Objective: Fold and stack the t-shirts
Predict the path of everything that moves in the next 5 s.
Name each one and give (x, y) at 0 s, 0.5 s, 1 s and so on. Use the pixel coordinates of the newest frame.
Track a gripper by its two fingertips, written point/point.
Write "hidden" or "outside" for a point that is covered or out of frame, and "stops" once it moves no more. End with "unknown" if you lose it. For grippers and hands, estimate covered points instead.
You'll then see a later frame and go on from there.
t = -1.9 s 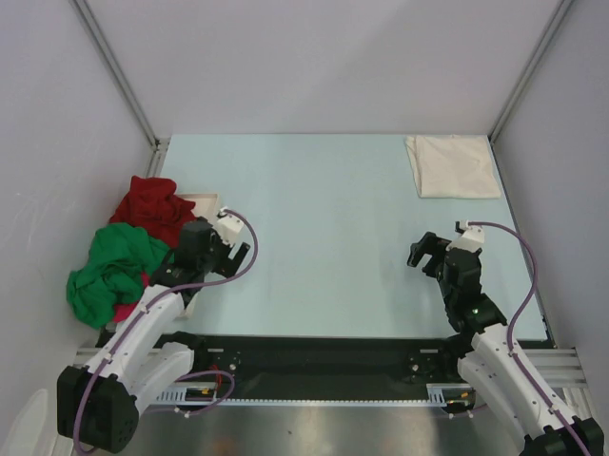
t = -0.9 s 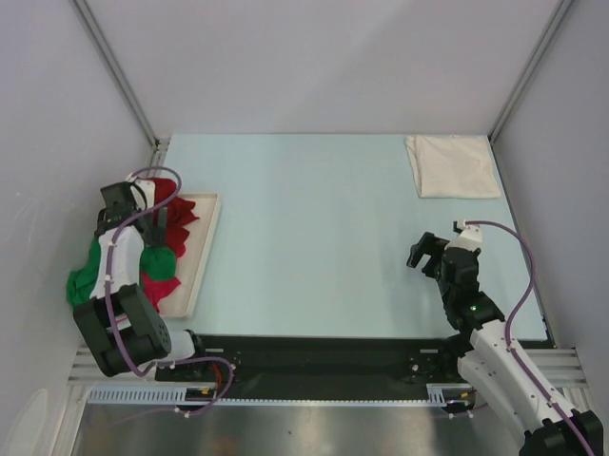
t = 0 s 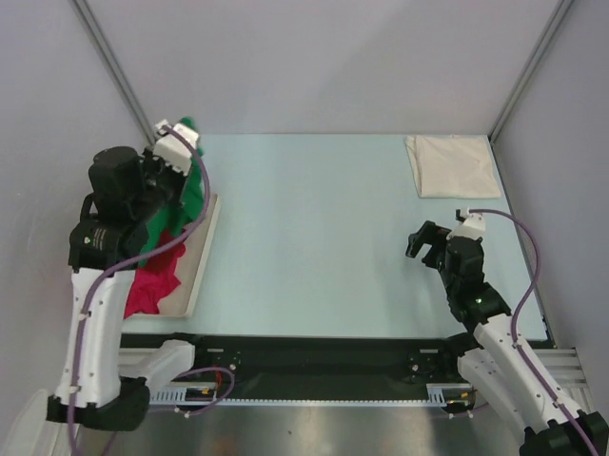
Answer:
green t-shirt: (171, 204) (351, 260) (353, 271) (353, 276) (349, 277) (340, 280) (342, 257) (299, 198) (334, 223) (348, 231) (348, 231)
robot's left gripper: (185, 169)/(185, 169) (327, 214)/(327, 214) (314, 201)/(329, 223) (265, 237)/(282, 260) (266, 237)/(283, 260) (315, 249)/(323, 265) (308, 227)/(308, 227) (249, 173)/(249, 173) (287, 205)/(293, 216) (270, 206)/(285, 227) (206, 217)/(230, 230)
robot's right gripper: (411, 235)/(442, 244) (413, 223)/(443, 234) (415, 234)/(443, 248) (391, 267)/(420, 278) (388, 289)/(388, 289) (364, 303)/(364, 303) (388, 251)/(388, 251) (419, 174)/(419, 174) (412, 157)/(412, 157) (401, 142)/(420, 150) (318, 226)/(345, 225)

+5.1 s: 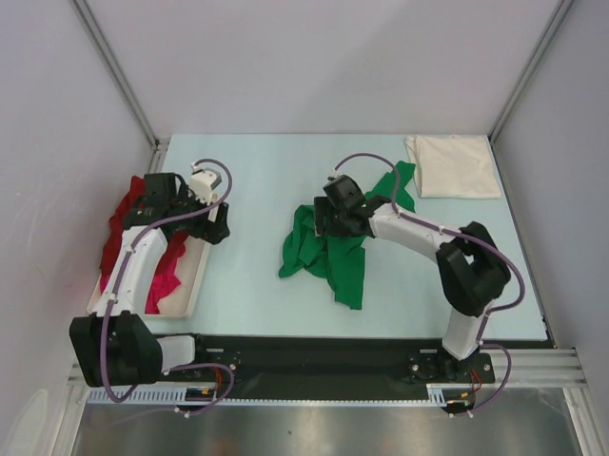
green t-shirt: (348, 231) (344, 231) (337, 229) (301, 228) (351, 249) (357, 251) (357, 251) (355, 243) (352, 212) (352, 231) (338, 191)
robot's left gripper: (204, 220)/(229, 232) (204, 218)/(229, 231) (204, 218)/(229, 231) (196, 210)/(223, 223) (221, 215)/(243, 232) (282, 230)/(296, 254) (311, 233)/(316, 243) (302, 218)/(302, 218) (235, 190)/(235, 190) (225, 203)/(225, 203) (238, 123)/(238, 123)
robot's right gripper: (316, 233)/(340, 233) (310, 233)/(325, 232) (309, 229)/(309, 229) (327, 196)/(327, 196) (424, 210)/(439, 217) (400, 250)/(417, 257) (396, 249)/(409, 255) (412, 224)/(412, 224) (481, 149)/(481, 149) (491, 140)/(491, 140) (452, 59)/(452, 59)

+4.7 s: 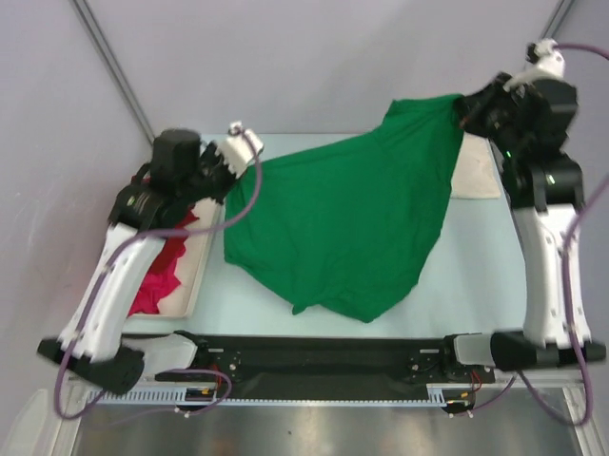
green t-shirt: (344, 216) (333, 170) (317, 193) (309, 222) (309, 222) (310, 223) (312, 228) (310, 240) (308, 242) (308, 243) (318, 237)
robot's left gripper: (236, 173)/(236, 173) (240, 121)/(240, 121) (257, 263)/(258, 267) (251, 230)/(261, 244) (254, 209)/(267, 219) (253, 225)/(253, 225) (249, 226)/(249, 226) (242, 307)/(244, 316) (245, 291)/(248, 317) (248, 309)/(247, 327) (247, 310)/(247, 310)
robot's right gripper: (461, 100)/(461, 100) (457, 63)/(457, 63) (408, 241)/(408, 241) (414, 251)/(414, 251) (416, 255)/(416, 255) (420, 257)/(420, 257) (410, 265)/(425, 274) (403, 256)/(423, 266) (402, 261)/(415, 266) (410, 259)/(410, 259) (420, 244)/(420, 244)

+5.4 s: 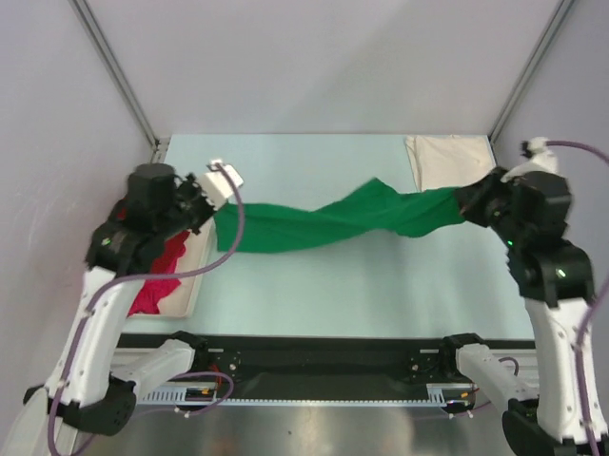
green t-shirt: (341, 219) (351, 182) (338, 125) (332, 129) (332, 208) (327, 233) (325, 230) (325, 228) (325, 229) (325, 231) (328, 242)
robot's left gripper: (213, 200)/(213, 200) (157, 147)/(157, 147) (179, 79)/(179, 79) (197, 140)/(197, 140) (216, 258)/(216, 258) (216, 273)/(216, 273) (214, 270)/(214, 270) (208, 252)/(219, 261) (227, 275)/(235, 289) (229, 281)/(229, 281) (226, 292)/(226, 292)
robot's right gripper: (459, 190)/(459, 190) (484, 137)/(484, 137) (457, 40)/(457, 40) (466, 106)/(466, 106) (430, 256)/(430, 256) (419, 259)/(419, 259) (414, 235)/(414, 235) (413, 219)/(424, 225) (422, 252)/(436, 261) (432, 269)/(432, 269) (441, 279)/(441, 279)

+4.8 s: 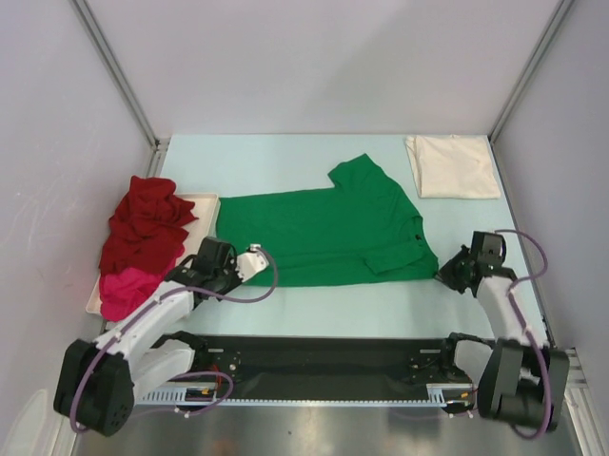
green t-shirt: (325, 236) (331, 252) (332, 258) (332, 258) (332, 258) (332, 259) (331, 263) (331, 277) stops
robot's left gripper: (227, 283)/(227, 283) (225, 299)/(225, 299) (218, 244)/(231, 267) (228, 199)/(244, 211) (231, 205)/(245, 216) (242, 216)/(242, 216) (234, 226)/(234, 226) (235, 265)/(235, 265) (233, 266)/(233, 266) (233, 268)/(236, 272) (223, 236)/(235, 249)
robot's right gripper: (436, 275)/(436, 275) (449, 296)/(450, 297) (458, 242)/(468, 259) (404, 181)/(419, 187) (379, 187)/(392, 188) (386, 196)/(386, 196) (396, 200)/(396, 200) (412, 252)/(412, 252) (414, 257)/(414, 257) (417, 268)/(424, 270) (421, 239)/(435, 246)

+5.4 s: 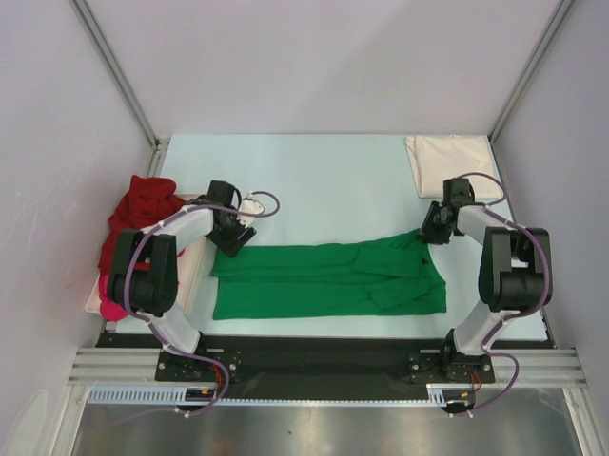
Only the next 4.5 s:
green t-shirt: (331, 278) (330, 264) (330, 255) (333, 257) (333, 257) (337, 242) (341, 231) stops
robot's left gripper: (220, 241)/(234, 254) (235, 268)/(235, 268) (278, 325)/(278, 325) (260, 300)/(261, 318) (250, 297)/(254, 317) (254, 295)/(258, 315) (277, 286)/(279, 307) (299, 294)/(292, 317) (309, 305)/(301, 324) (305, 317)/(305, 317)
robot's right gripper: (418, 237)/(424, 240) (395, 199)/(395, 199) (340, 169)/(341, 169) (362, 154)/(380, 163) (394, 192)/(403, 197) (381, 162)/(381, 162) (365, 144)/(378, 156) (381, 204)/(400, 213) (369, 305)/(385, 310) (370, 316)/(370, 316)

